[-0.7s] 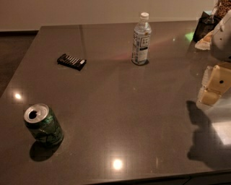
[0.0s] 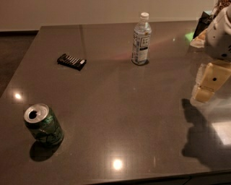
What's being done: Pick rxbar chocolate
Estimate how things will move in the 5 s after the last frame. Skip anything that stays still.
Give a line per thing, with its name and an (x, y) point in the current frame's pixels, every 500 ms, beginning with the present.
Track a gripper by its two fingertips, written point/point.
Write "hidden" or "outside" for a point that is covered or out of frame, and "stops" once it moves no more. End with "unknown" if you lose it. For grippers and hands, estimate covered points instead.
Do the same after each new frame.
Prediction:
robot gripper: (195, 104)/(192, 44) (168, 96)/(170, 41) (141, 88)/(149, 38) (118, 81)/(130, 36) (101, 77)/(116, 35) (89, 74)/(104, 36) (79, 74)/(94, 38) (72, 75)/(86, 43) (68, 76)/(80, 46) (66, 76)/(77, 48) (69, 69)/(73, 59)

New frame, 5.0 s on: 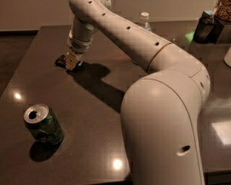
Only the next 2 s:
black chocolate RXBAR: (69, 63) (72, 60) (77, 56) (82, 66) (84, 79)
robot gripper: (69, 69)/(73, 59) (73, 61)/(75, 56) (77, 52)/(79, 49) (78, 43)/(80, 41) (78, 41)/(80, 39)

